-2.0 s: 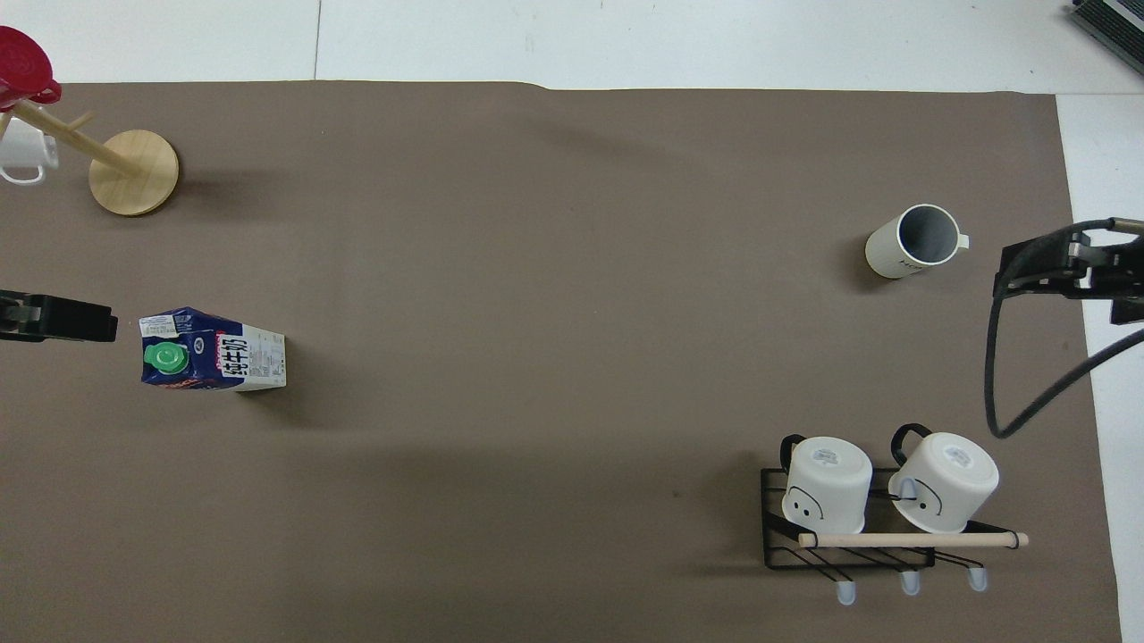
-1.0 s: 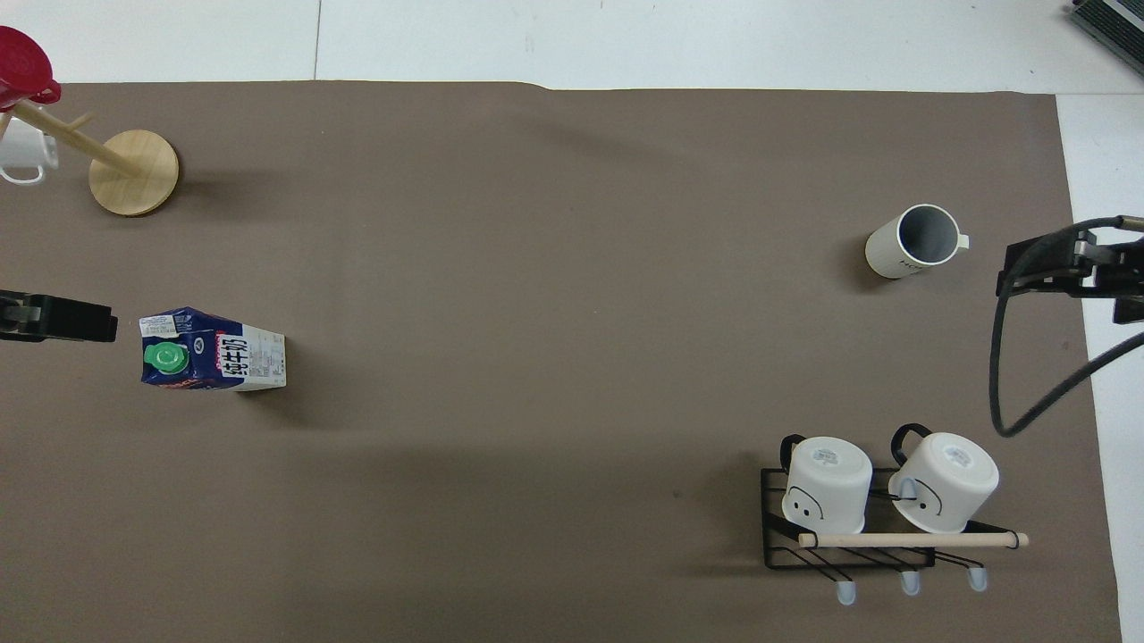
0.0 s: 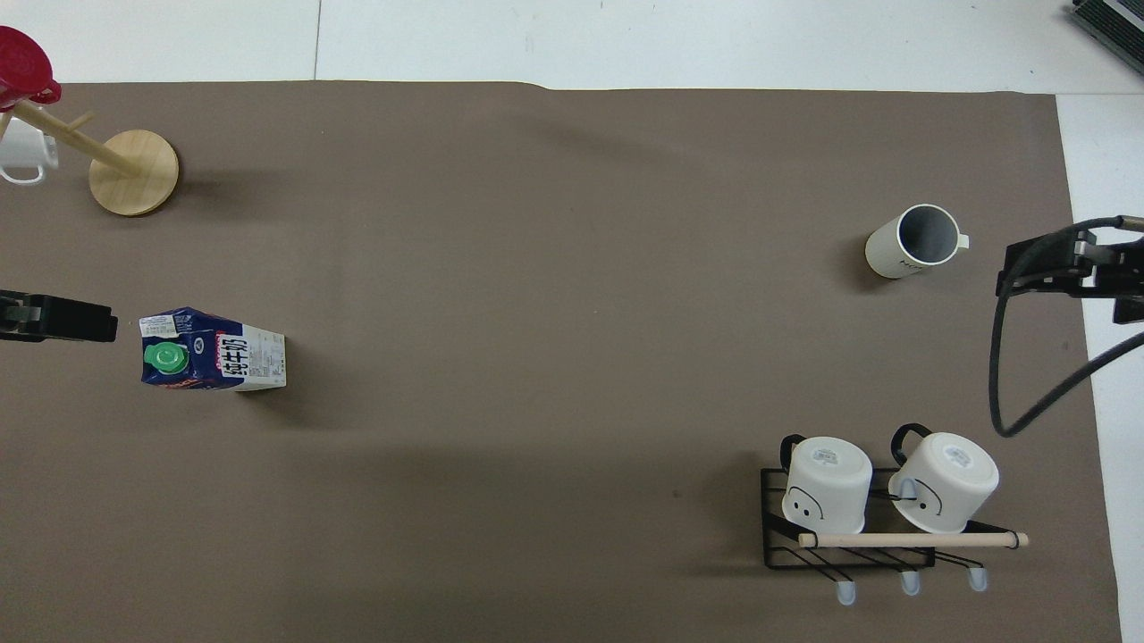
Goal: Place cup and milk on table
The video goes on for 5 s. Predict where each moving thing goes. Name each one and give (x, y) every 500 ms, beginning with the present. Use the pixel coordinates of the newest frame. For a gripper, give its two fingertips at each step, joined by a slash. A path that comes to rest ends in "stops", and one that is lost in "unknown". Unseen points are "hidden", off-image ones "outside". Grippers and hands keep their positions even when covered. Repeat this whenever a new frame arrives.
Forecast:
robot's right gripper: (1119, 309)/(1008, 285) (1120, 309)/(1009, 284) (1126, 309)/(1015, 284) (1126, 309)/(1015, 284) (1126, 309)/(1015, 284) (1126, 309)/(1015, 284) (1126, 309)/(1015, 284) outside/(1034, 282) outside/(1036, 282) outside/(1038, 267) (1125, 272)/(1020, 245)

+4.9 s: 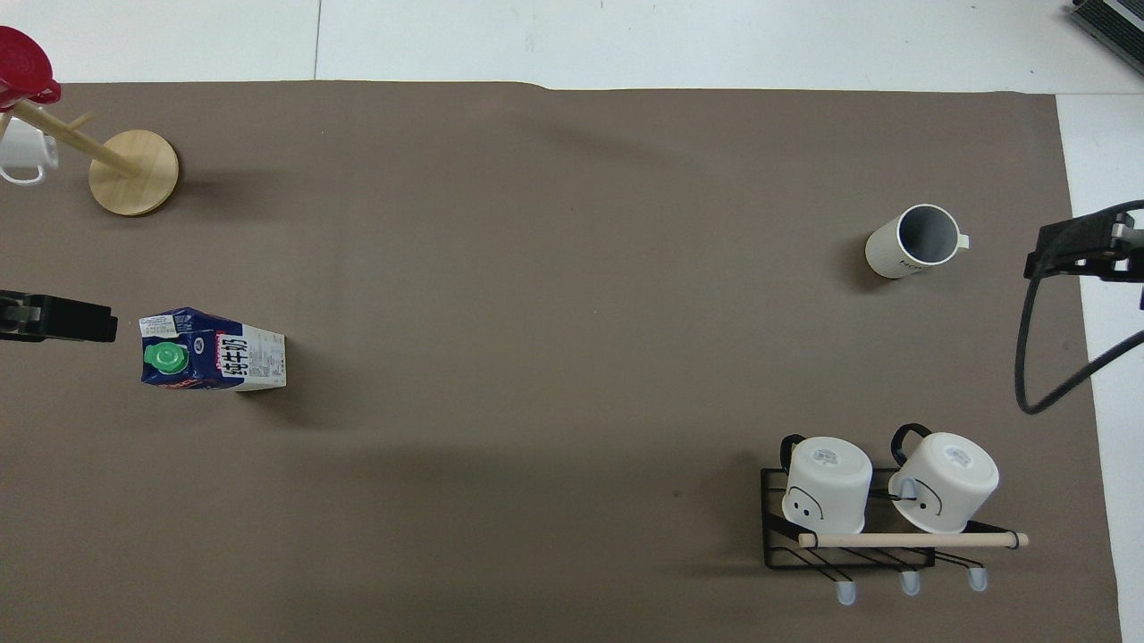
white cup with grey interior: (915, 241) (915, 241) (915, 241) (915, 241) (915, 241) (915, 241) (915, 241) (913, 241) (895, 231) (806, 242) hidden
robot's right gripper: (1139, 285)/(1031, 256) (1075, 244)/(979, 219) (996, 227)/(915, 207) (947, 231)/(875, 213) (913, 239)/(847, 223) (914, 240)/(849, 231) (910, 245)/(854, 241) (881, 246)/(877, 246) (878, 227)/(874, 227) (773, 225)/(769, 225) (661, 259)/(657, 259)

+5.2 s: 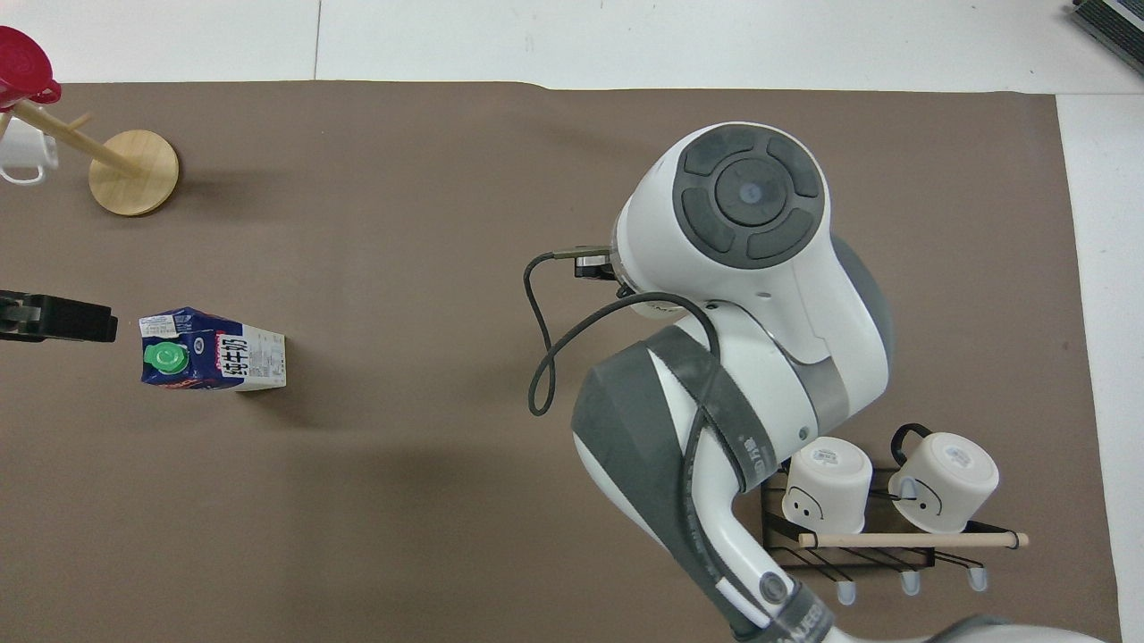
white cup with grey interior: hidden hidden hidden (486, 341) (484, 343) hidden hidden (467, 375) stops
robot's left gripper: (102, 328)/outside (102, 328)/outside (102, 328)/outside (102, 328)/outside (102, 328)/outside (102, 328)/outside (102, 328)/outside (103, 331)/outside (103, 336)/outside (185, 357)/(99, 353) (212, 367)/(134, 363)
robot's right gripper: (634, 270)/(630, 270) (564, 288)/(560, 288) (482, 341)/(478, 342) (454, 351)/(451, 352) (441, 368)/(438, 369) (456, 362)/(422, 369) (495, 318)/(416, 328) (694, 267)/(601, 261) (1011, 247)/(909, 222) (1136, 267)/(1033, 228) (1132, 283)/(1026, 247)

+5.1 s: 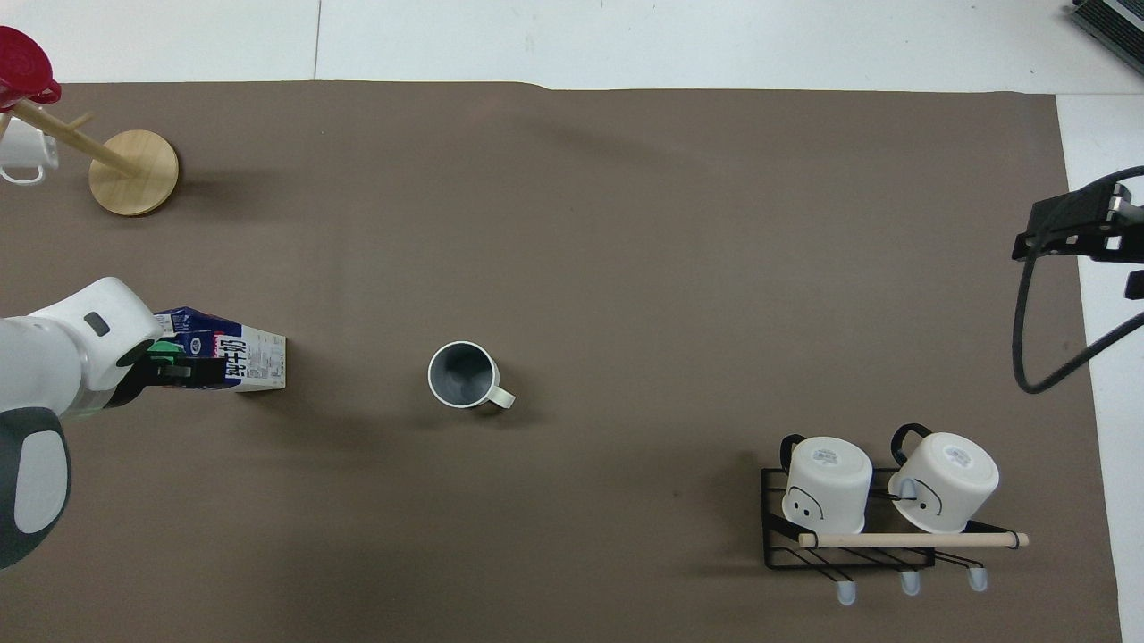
blue milk carton with green cap: (213, 350) (205, 354) (211, 344) (276, 343) (343, 356) (367, 364) (374, 363) (381, 366) stops
robot's left gripper: (211, 366)/(135, 363) (199, 363)/(149, 361) (186, 348)/(152, 347) (285, 348)/(251, 352) (358, 367)/(325, 373) (362, 367)/(331, 372) (374, 365)/(344, 370) (392, 363)/(329, 373) (373, 361)/(290, 370) (223, 338)/(122, 345) (126, 334)/(11, 346)

